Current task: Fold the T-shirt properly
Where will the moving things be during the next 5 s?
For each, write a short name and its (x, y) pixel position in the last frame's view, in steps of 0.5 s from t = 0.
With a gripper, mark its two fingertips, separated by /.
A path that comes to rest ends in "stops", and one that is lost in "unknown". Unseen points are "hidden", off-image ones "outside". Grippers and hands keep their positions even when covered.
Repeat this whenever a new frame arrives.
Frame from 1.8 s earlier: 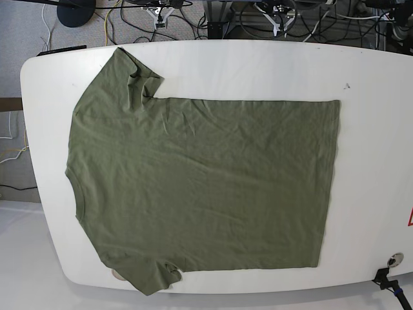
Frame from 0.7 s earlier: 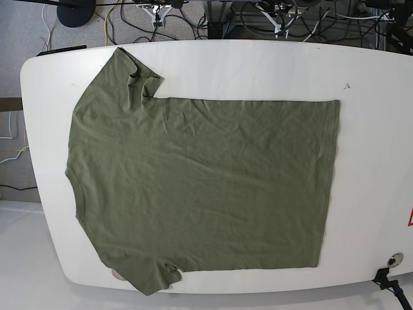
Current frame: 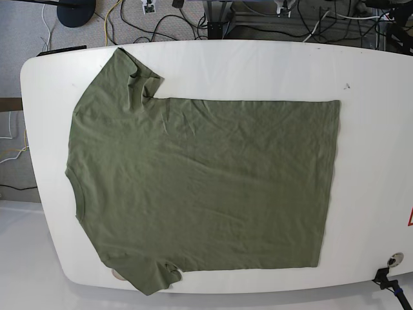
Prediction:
olive green T-shirt: (192, 178) (192, 178) (192, 178) (192, 178) (192, 178) (192, 178) (192, 178) (192, 178) (192, 178) (192, 178) (197, 162)
robot's left gripper: outside outside (322, 33)/(300, 29) (344, 96)/(325, 98) (355, 111)/(340, 116) (356, 108)/(341, 113) (357, 109)/(342, 114) (356, 112)/(335, 120) (331, 116)/(320, 119) (328, 121)/(328, 121) (329, 96)/(329, 96)
robot's right gripper: outside outside (151, 18)/(130, 20) (119, 80)/(103, 74) (95, 76)/(90, 65) (113, 70)/(109, 60) (117, 68)/(117, 68) (120, 68)/(120, 67) (120, 67)/(120, 67) (120, 72)/(120, 71) (121, 54)/(120, 54)

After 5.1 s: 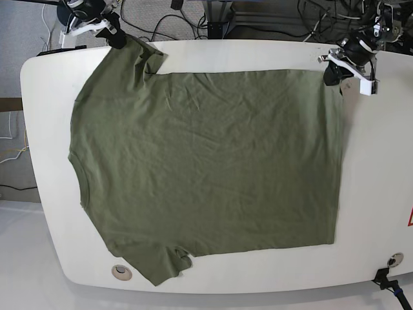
olive green T-shirt: (199, 158) (209, 142) (211, 152) (213, 164) (215, 173) (216, 175) (216, 175) (216, 176) (216, 175) (215, 175) (217, 168)
robot's left gripper: (330, 85)/(330, 85) (344, 85)/(344, 85) (340, 134)/(340, 134) (355, 154)/(355, 155) (360, 169)/(360, 170) (366, 176)/(360, 180) (393, 186)/(374, 187) (372, 156)/(351, 149) (372, 150)/(352, 144) (368, 134)/(349, 131) (357, 127)/(356, 127)
robot's right gripper: (121, 48)/(121, 48) (121, 57)/(121, 57) (122, 115)/(122, 115) (114, 158)/(114, 157) (122, 181)/(122, 181) (121, 195)/(118, 192) (99, 164)/(76, 159) (108, 129)/(82, 132) (101, 127)/(98, 127) (107, 127)/(105, 127) (108, 121)/(107, 121)

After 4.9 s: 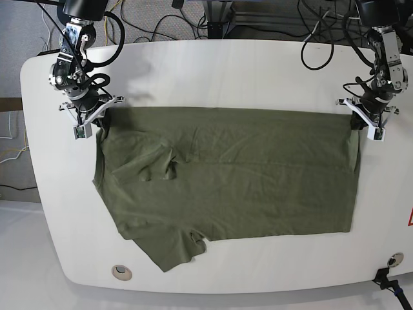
olive green T-shirt: (217, 176) (217, 137) (219, 117) (220, 116) (220, 116) (220, 115) (220, 115) (220, 115) (220, 115) (221, 115) (225, 108)
robot's left gripper: (357, 131)/(356, 131) (352, 83)/(351, 83) (359, 66)/(358, 65) (388, 122)/(355, 110) (388, 183)/(357, 179) (373, 177)/(347, 179) (360, 181)/(337, 180) (348, 179)/(347, 179) (348, 179)/(347, 179) (348, 181)/(347, 181) (355, 178)/(354, 178)
robot's right gripper: (107, 125)/(106, 125) (102, 76)/(100, 77) (99, 64)/(97, 65) (105, 94)/(81, 99) (115, 162)/(91, 165) (123, 169)/(101, 172) (129, 191)/(108, 191) (145, 208)/(127, 205) (157, 205)/(139, 201) (151, 199)/(151, 199) (141, 192)/(141, 192)

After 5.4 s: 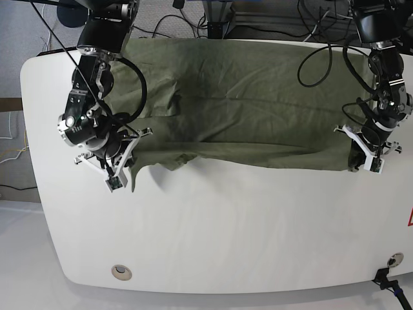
olive green T-shirt: (228, 103) (233, 94) (235, 87) (237, 83) (238, 82) (236, 86) (232, 101) (227, 119) stops
robot's left gripper: (353, 167)/(352, 167) (365, 146)/(364, 146) (376, 136)/(375, 135) (397, 123)/(365, 109) (377, 146)/(342, 130) (345, 96)/(345, 96) (325, 129)/(325, 129) (328, 134)/(328, 134) (327, 136)/(327, 136) (327, 136)/(327, 136) (321, 136)/(321, 136)
robot's right gripper: (132, 163)/(131, 163) (140, 124)/(139, 124) (139, 106)/(138, 106) (147, 88)/(123, 98) (154, 136)/(129, 144) (160, 99)/(160, 99) (139, 128)/(139, 128) (130, 153)/(109, 156) (131, 146)/(123, 148) (151, 112)/(150, 112) (166, 79)/(155, 84)

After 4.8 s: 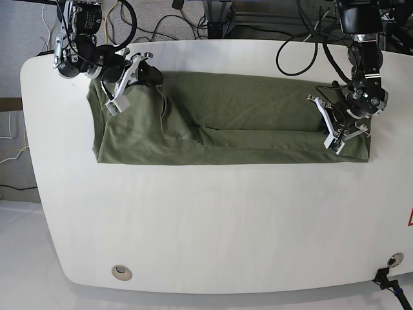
olive green T-shirt: (225, 118) (225, 117) (225, 117) (225, 117) (225, 117) (226, 118) (228, 119) (228, 119) (228, 120) (214, 119) (205, 119)
robot's left gripper: (321, 135)/(321, 135) (320, 135)/(320, 135) (321, 135)/(321, 135) (321, 135)/(321, 135) (322, 137)/(322, 137) (332, 140)/(332, 140) (388, 137)/(362, 135) (377, 131)/(354, 131) (357, 140)/(355, 140) (326, 139)/(324, 138) (249, 137)/(248, 136)
robot's right gripper: (160, 86)/(160, 86) (161, 118)/(144, 125) (175, 133)/(158, 141) (206, 113)/(197, 120) (206, 114)/(198, 121) (167, 128)/(166, 129) (170, 124)/(169, 124) stops

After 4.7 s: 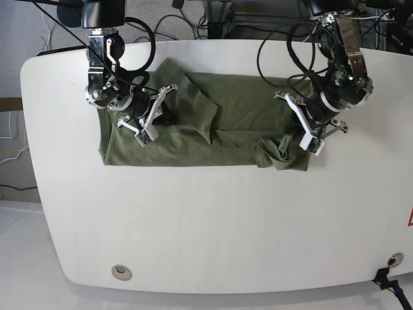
olive green T-shirt: (206, 119) (204, 119) (201, 119) (200, 119) (200, 119) (200, 119) (200, 119) (199, 119) (198, 119) (200, 119) (214, 122)
robot's left gripper: (292, 138)/(291, 137) (234, 141)/(232, 140) (207, 140)/(186, 118) (275, 157)/(259, 144) (267, 122)/(267, 122) (214, 125)/(214, 125) (281, 148)/(275, 144) (288, 135)/(287, 134) stops
robot's right gripper: (172, 123)/(172, 123) (172, 123)/(172, 123) (180, 123)/(179, 123) (180, 123)/(179, 123) (180, 122)/(180, 122) (180, 123)/(180, 123) (183, 122)/(179, 124) (149, 153)/(143, 155) (105, 119)/(88, 112) (143, 125)/(128, 122) (161, 132)/(159, 132)

